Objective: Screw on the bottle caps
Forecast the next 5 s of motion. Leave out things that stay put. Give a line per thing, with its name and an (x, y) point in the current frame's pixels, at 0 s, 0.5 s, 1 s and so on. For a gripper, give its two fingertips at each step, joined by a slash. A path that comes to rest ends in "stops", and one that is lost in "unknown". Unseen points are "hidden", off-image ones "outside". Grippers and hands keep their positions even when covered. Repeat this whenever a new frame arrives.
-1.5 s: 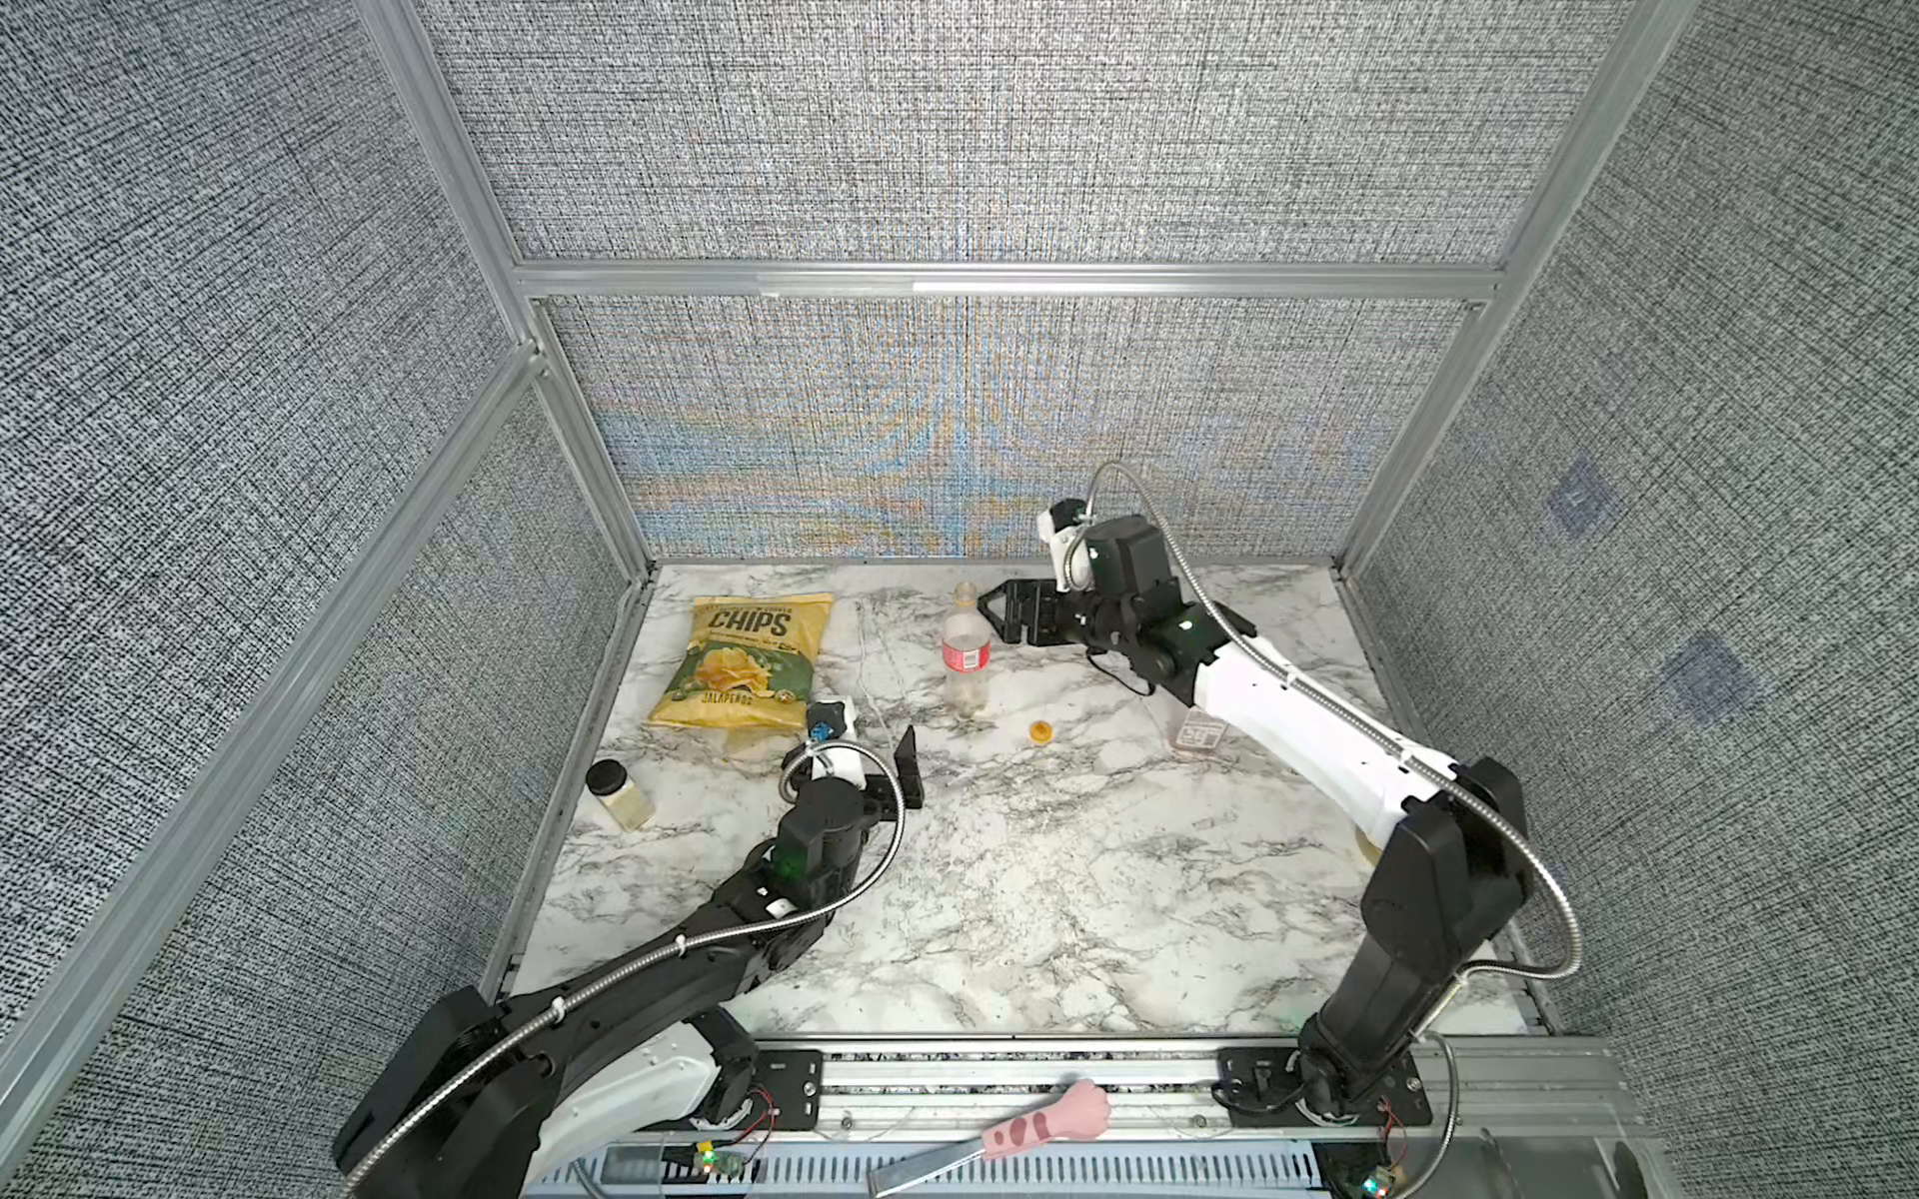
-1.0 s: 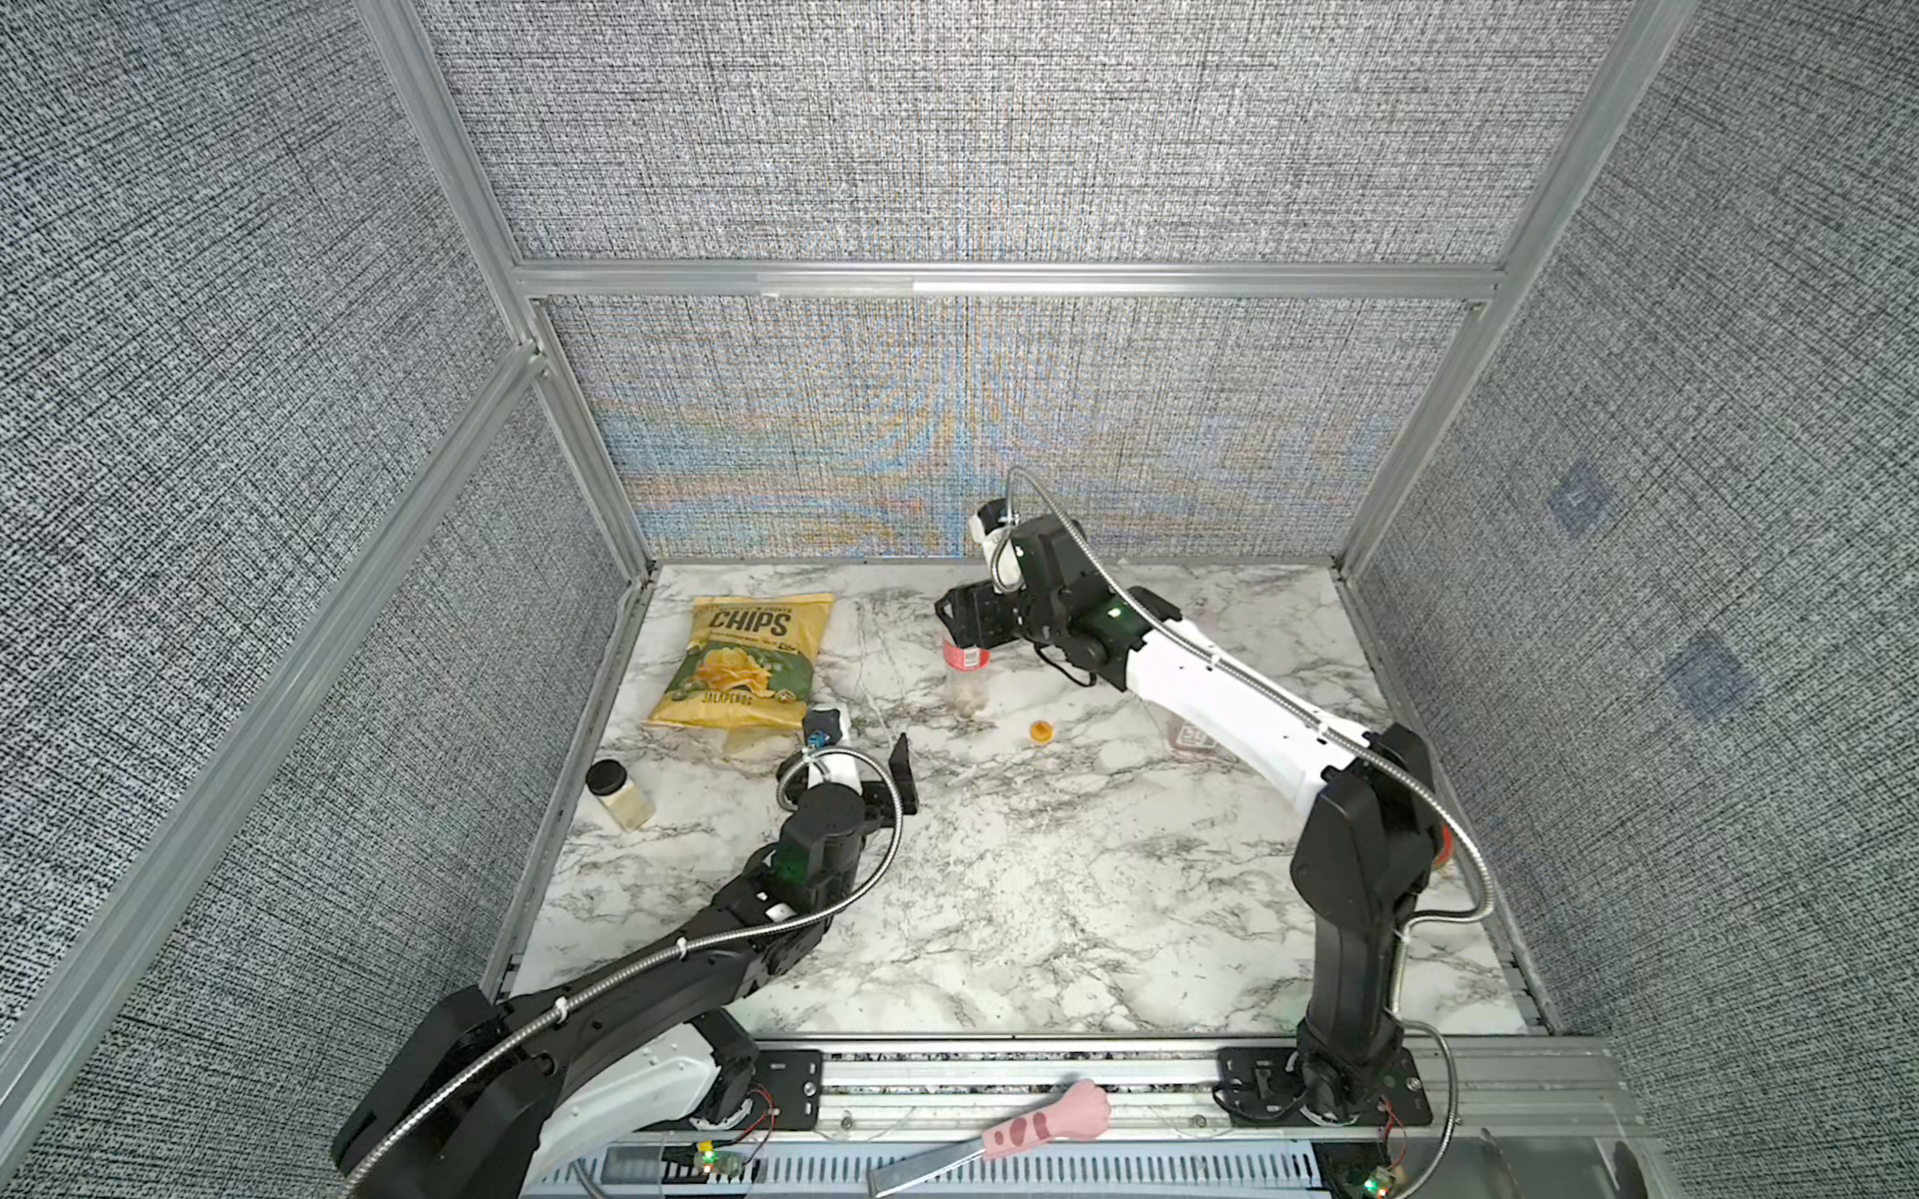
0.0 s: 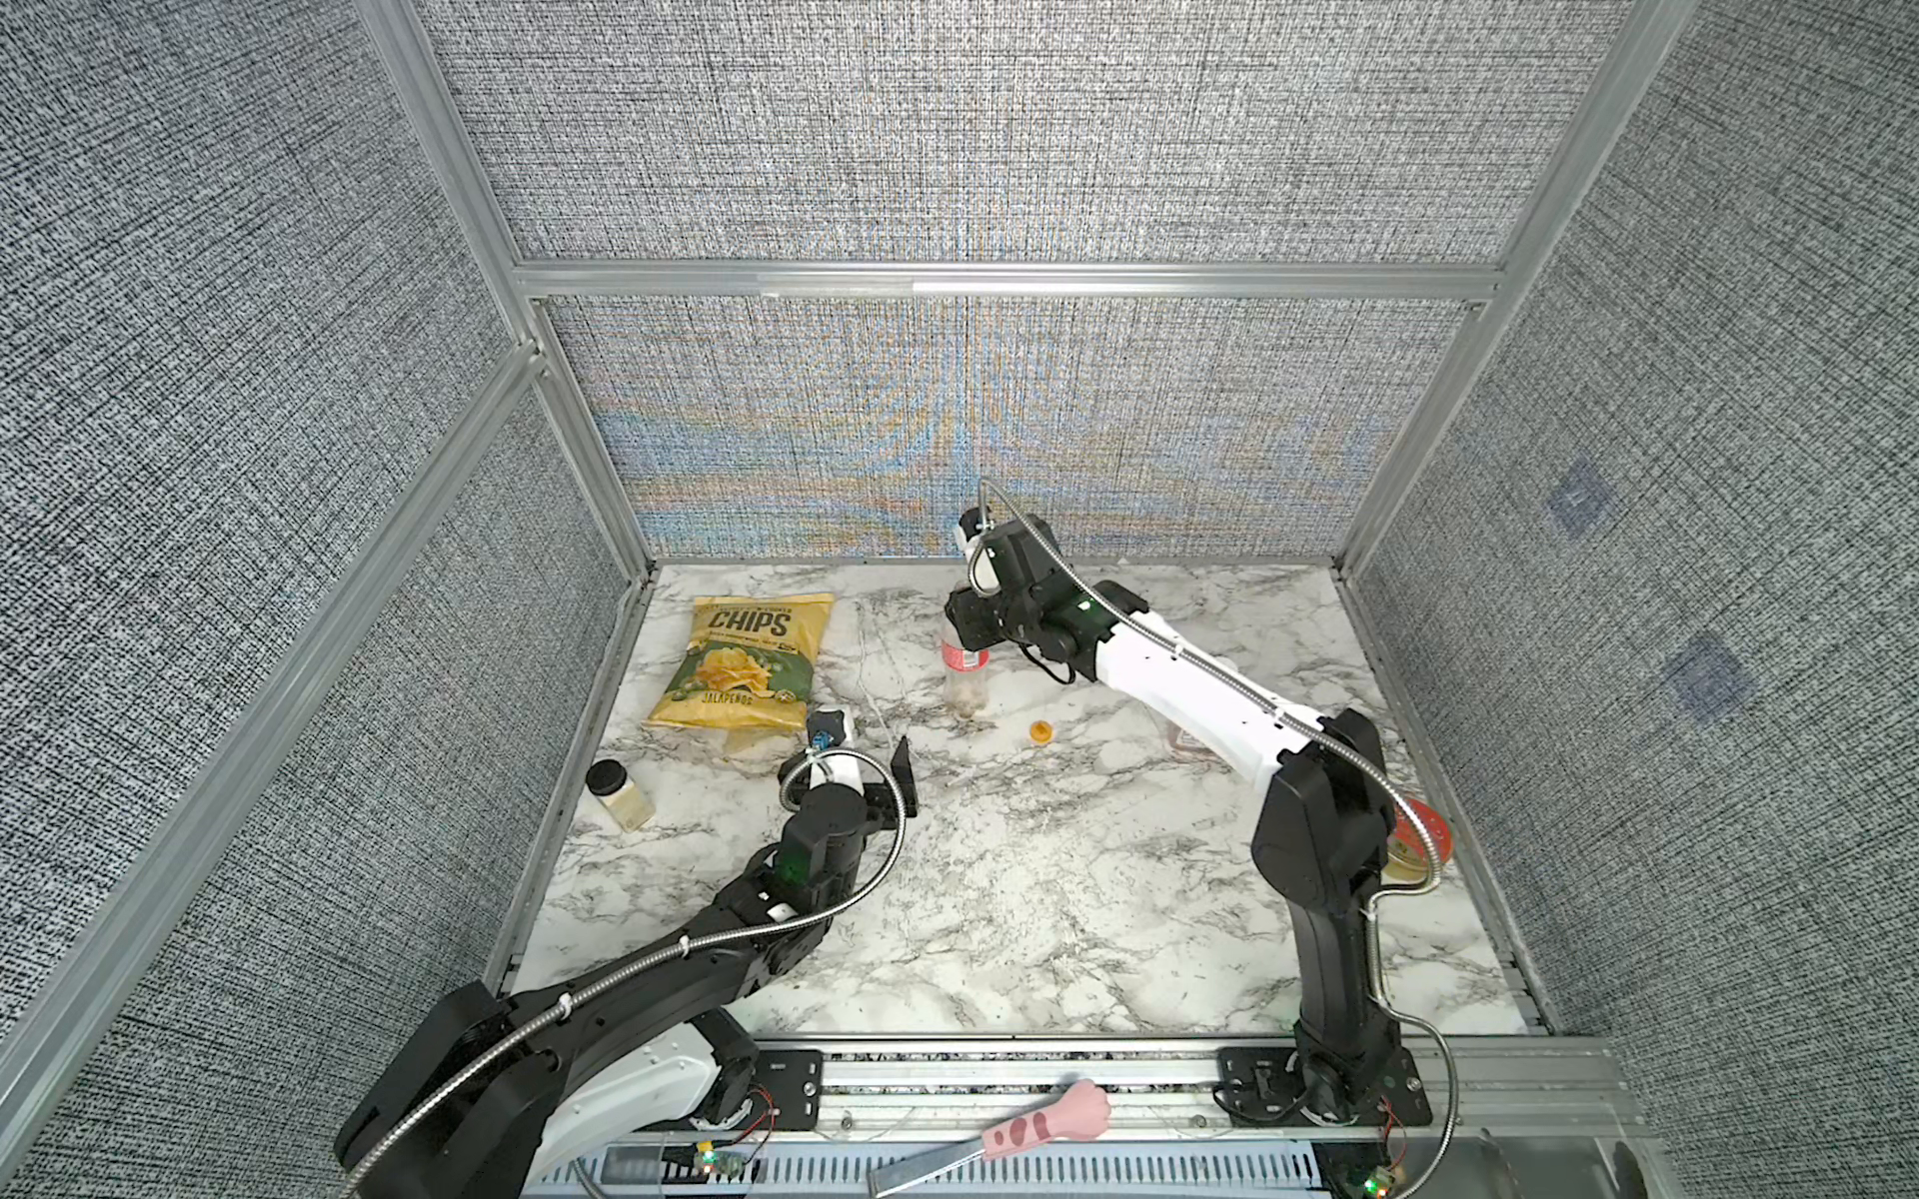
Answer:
clear plastic bottle with red label: (965, 656) (965, 656) (965, 656) (964, 659) (962, 692) (984, 787) (987, 821) (985, 826) stops
robot's left gripper: (823, 741)/(901, 740) (824, 741)/(902, 742) (826, 742)/(904, 743) (830, 741)/(907, 744) (886, 713)/(963, 747) (959, 755)/(1020, 830) (983, 765)/(1032, 841) (984, 769)/(1030, 840) (979, 766)/(1023, 833) (978, 769)/(1018, 829) (982, 775)/(1014, 821)
robot's right gripper: (947, 608)/(977, 598) (949, 604)/(980, 594) (952, 598)/(975, 591) (951, 598)/(973, 591) (964, 624)/(987, 612) (1000, 727)/(1020, 707) (982, 759)/(1002, 735) (977, 768)/(997, 743) stops

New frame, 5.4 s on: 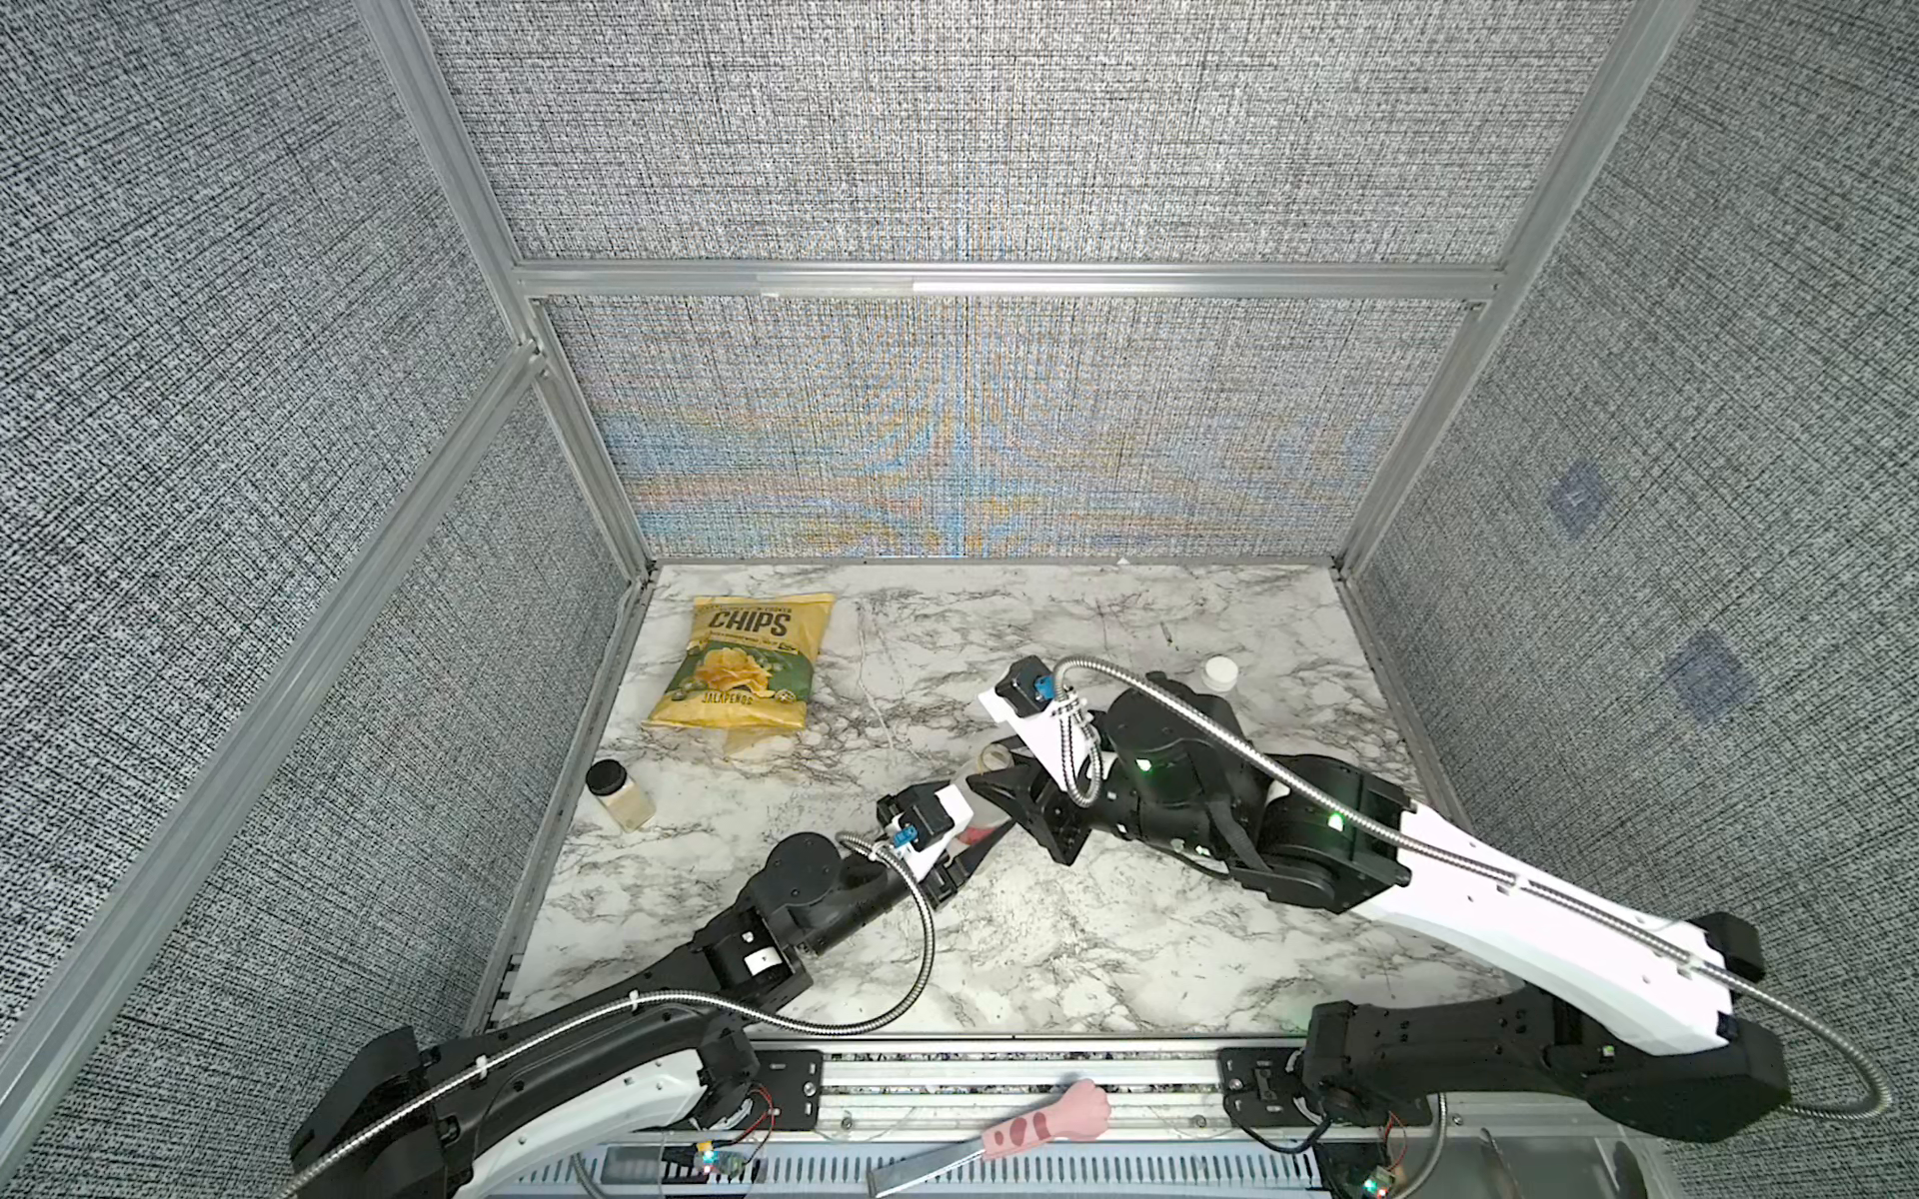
clear plastic bottle with red label: (971, 830) (971, 830) (971, 833) (955, 870) (945, 899) (965, 893) stops
robot's left gripper: (983, 775)/(1012, 817) (985, 779)/(1011, 819) (983, 782)/(1008, 822) (959, 813)/(983, 858) (957, 856)/(975, 901) (980, 853)/(999, 902) stops
robot's right gripper: (971, 779)/(990, 753) (967, 781)/(996, 743) (1016, 714)/(1087, 658) (1063, 697)/(1137, 677) (1026, 722)/(1080, 706) (1026, 731)/(1075, 718) (1030, 736)/(1066, 726) stops

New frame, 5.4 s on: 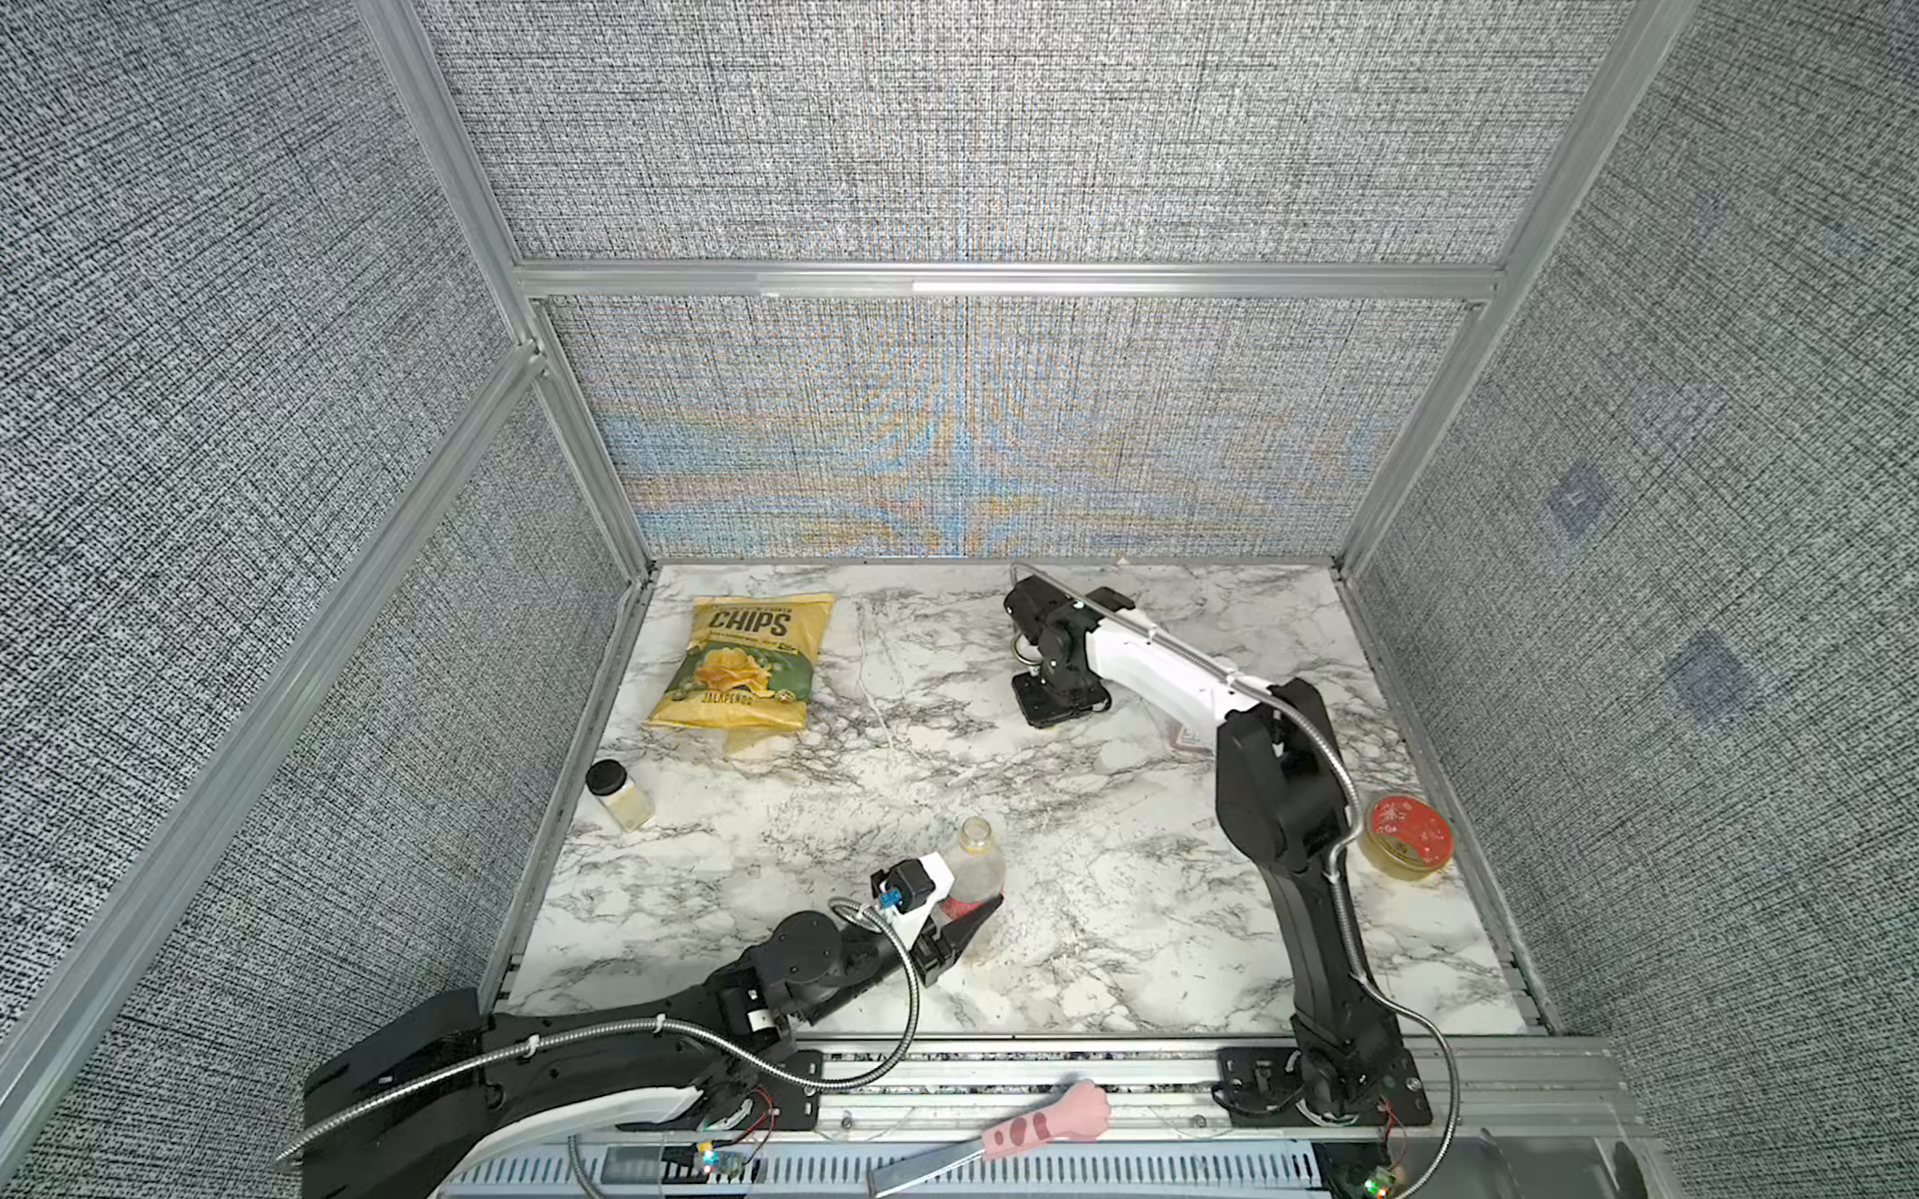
yellow bottle cap: hidden hidden (1013, 806) (1005, 830) (1002, 846) (1002, 851) hidden hidden hidden hidden hidden
robot's left gripper: (972, 855)/(1000, 896) (972, 853)/(1001, 893) (980, 855)/(1008, 897) (986, 859)/(1013, 902) (990, 861)/(1016, 905) (991, 861)/(1017, 905) (991, 864)/(1017, 908) (991, 868)/(1016, 913) (994, 870)/(1020, 914) stops
robot's right gripper: (1038, 721)/(1055, 716) (1037, 709)/(1057, 701) (1018, 786)/(1036, 767) (1010, 840)/(1027, 818) (1006, 850)/(1023, 829) (1001, 852)/(1017, 831) (1000, 858)/(1016, 836) (1002, 865)/(1018, 842) stops

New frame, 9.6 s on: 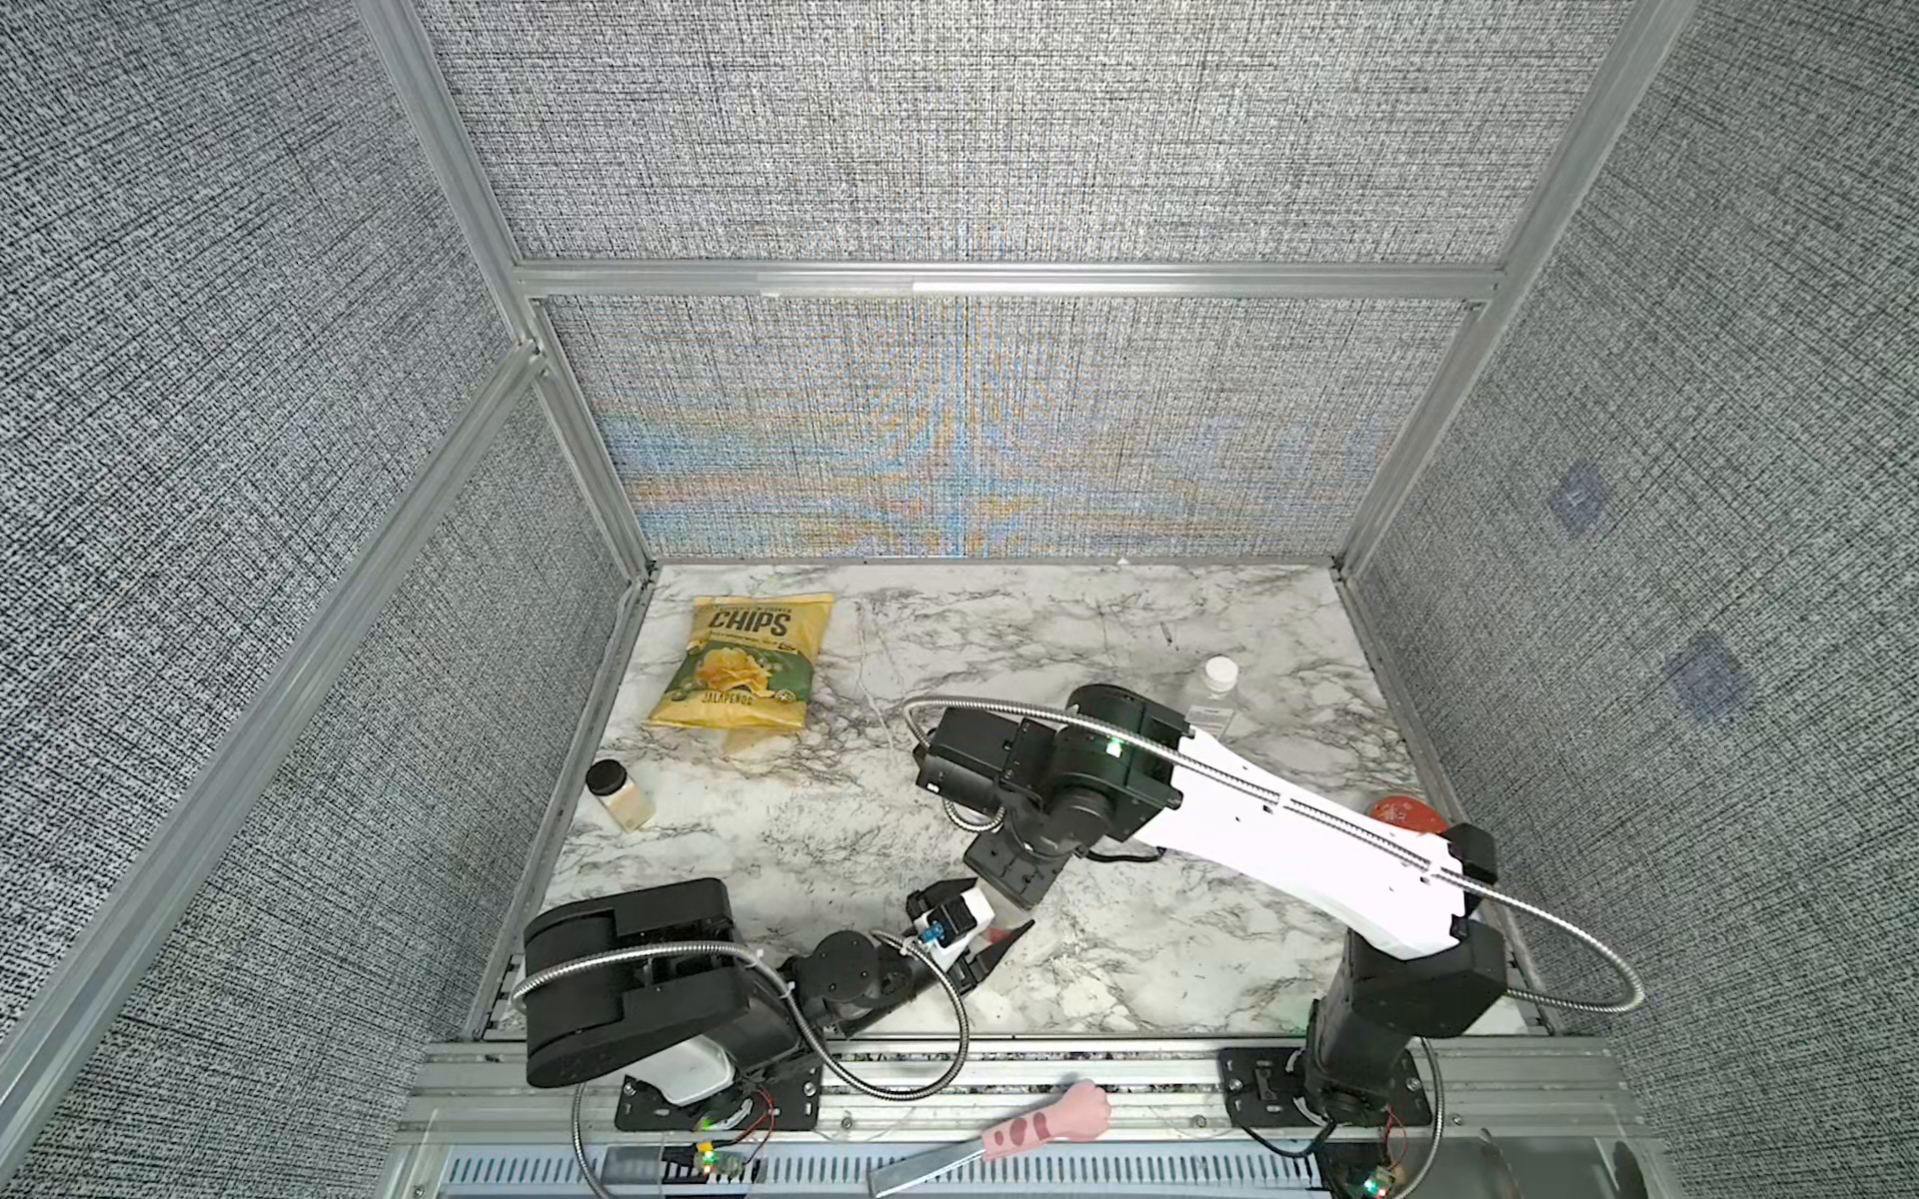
robot's right gripper: (997, 873)/(1034, 823) (997, 854)/(1036, 806) (1000, 832)/(1043, 785) (1020, 858)/(1064, 810) (1019, 875)/(1062, 828) (1015, 865)/(1059, 817) (1019, 902)/(1056, 845) (1018, 886)/(1055, 832) (1004, 881)/(1041, 828) (1009, 877)/(1048, 823) (1022, 872)/(1063, 822)

